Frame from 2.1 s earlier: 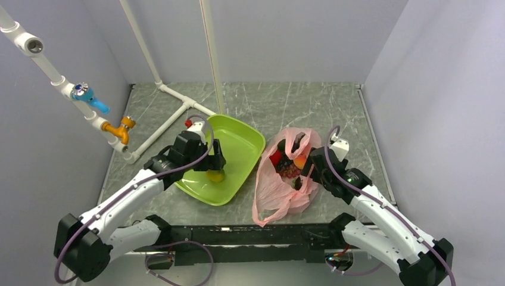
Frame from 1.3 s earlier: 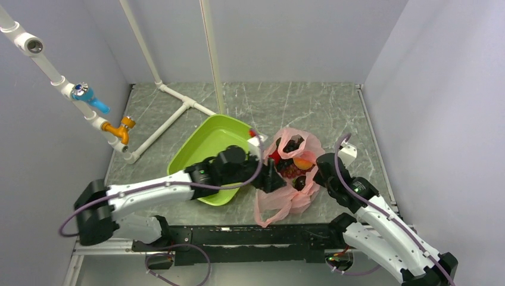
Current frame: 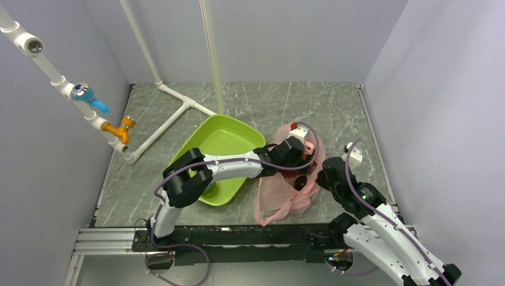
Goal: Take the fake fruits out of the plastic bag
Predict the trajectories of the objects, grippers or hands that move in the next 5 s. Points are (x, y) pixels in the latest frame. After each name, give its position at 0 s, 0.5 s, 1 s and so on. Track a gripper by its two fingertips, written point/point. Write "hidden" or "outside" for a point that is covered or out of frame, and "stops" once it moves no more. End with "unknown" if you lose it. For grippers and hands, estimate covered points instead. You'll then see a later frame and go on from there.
orange-pink peach: hidden hidden (301, 171) (276, 168) (240, 163) hidden (213, 161) (214, 151) stops
robot's left gripper: (289, 157)/(309, 165) (299, 156)/(312, 161) (291, 165)/(304, 172) (272, 179)/(284, 189) (238, 170)/(252, 178) (200, 163)/(217, 164) (198, 162)/(221, 163) (237, 167)/(251, 172) (284, 170)/(298, 180) (284, 154)/(295, 162) (271, 143)/(284, 154)

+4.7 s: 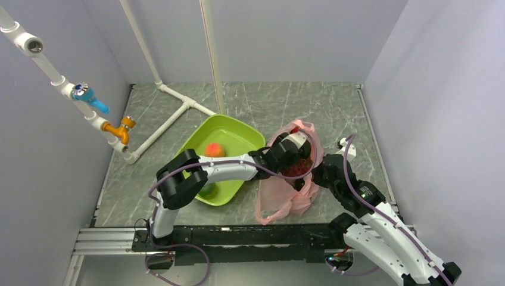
red apple: hidden hidden hidden (278, 169) (262, 169) (235, 167) (217, 172) (223, 162) (240, 145) (230, 160) (230, 166)
robot's left gripper: (276, 147)/(287, 156) (271, 146)/(284, 158) (272, 148)/(283, 157) (279, 152)/(291, 161) (282, 159)/(294, 168) (248, 152)/(261, 160) (203, 164)/(220, 166) (201, 162)/(225, 164) (229, 162)/(247, 165) (274, 178)/(286, 185) (290, 169)/(302, 176)
robot's right gripper: (313, 170)/(314, 170) (311, 169)/(311, 169) (312, 169)/(312, 169) (304, 167)/(318, 172) (300, 164)/(322, 172) (310, 168)/(315, 170) (312, 169)/(312, 169) (309, 170)/(309, 170) stops

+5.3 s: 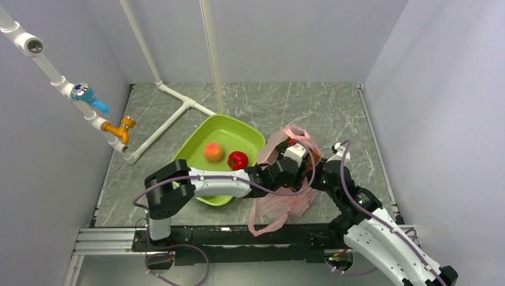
black grape bunch: hidden hidden hidden hidden hidden (292, 178) hidden hidden (261, 148) (211, 161) (211, 169)
dark green avocado: hidden hidden (306, 149) (304, 148) (301, 149) (296, 149) (294, 148) hidden (296, 150) stops
robot's left gripper: (291, 166)/(302, 173) (275, 161)/(290, 169) (281, 165)/(288, 169) (288, 164)/(288, 164) (295, 163)/(295, 163) (293, 175)/(293, 175) (288, 195)/(288, 195) (301, 156)/(301, 156) (252, 132)/(252, 132) (211, 153)/(211, 153) (203, 155)/(223, 156)
robot's right gripper: (307, 173)/(308, 173) (308, 173)/(308, 173) (307, 173)/(308, 173) (307, 174)/(308, 174) (307, 173)/(307, 173) (305, 169)/(305, 169) (306, 162)/(306, 162) (304, 170)/(304, 170) (306, 169)/(306, 169) stops

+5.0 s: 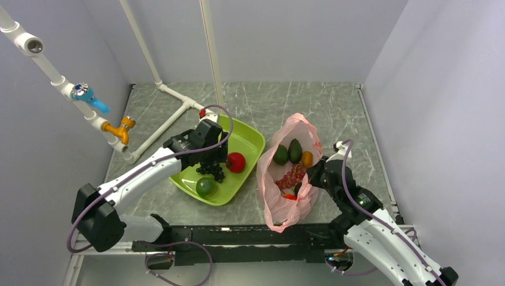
green avocado: (281, 155) (279, 155) (278, 154) hidden hidden hidden hidden hidden hidden (226, 150) hidden
robot's left gripper: (203, 155)/(224, 156) (243, 156)/(258, 163) (279, 172)/(290, 179) (279, 160)/(287, 164) (273, 154)/(289, 159) (275, 152)/(286, 156) (279, 165)/(289, 170) (281, 176)/(291, 183) (262, 165)/(273, 173) (196, 158)/(211, 158) (176, 168)/(196, 163)

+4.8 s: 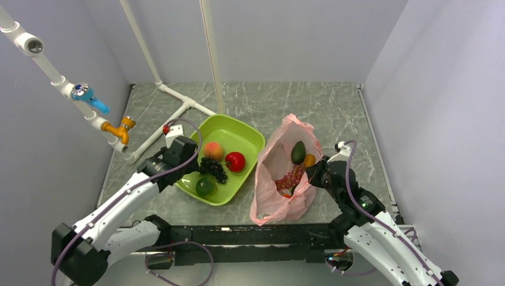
red grape bunch: (290, 178) (290, 178) (291, 177) (294, 177) (294, 177) (294, 177) (294, 178) (293, 171) (288, 167) (264, 161) (210, 154)
robot's left gripper: (180, 166)/(193, 163) (181, 167)/(204, 162) (222, 158)/(237, 159) (277, 168)/(291, 176) (290, 168)/(301, 175) (289, 165)/(305, 173) (289, 176)/(296, 179) (295, 168)/(296, 168) (293, 173)/(293, 173) (262, 158)/(262, 158) (209, 149)/(209, 149)
robot's right gripper: (307, 168)/(307, 168) (307, 169)/(307, 169) (307, 169)/(307, 169) (310, 176)/(310, 176) (316, 184)/(317, 184) (318, 181)/(318, 181) (317, 181)/(317, 181) (317, 180)/(317, 180) stops

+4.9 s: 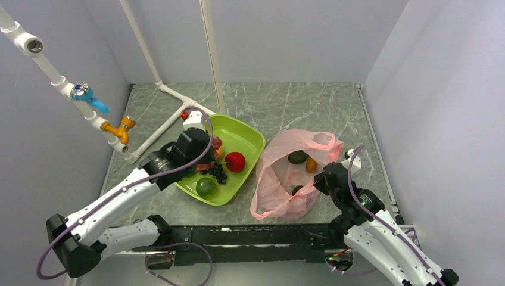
red grape bunch: (210, 156) (213, 151) (227, 153) (236, 154) stops
robot's left gripper: (213, 149)/(213, 149) (217, 139)/(217, 139) (225, 141)/(230, 124) (223, 135)/(233, 119) (270, 158)/(282, 165) (289, 163)/(302, 171) (285, 157)/(300, 163) (290, 153)/(308, 160) (291, 160)/(296, 163) (291, 150)/(292, 151) (285, 170)/(298, 177)
robot's right gripper: (316, 177)/(316, 177) (316, 176)/(316, 177) (317, 176)/(317, 176) (317, 176)/(317, 176) (311, 175)/(311, 175) (310, 175)/(310, 175) (310, 175)/(310, 175) (310, 175)/(310, 175) (310, 175)/(310, 175) (310, 176)/(310, 176) (310, 186)/(310, 186)

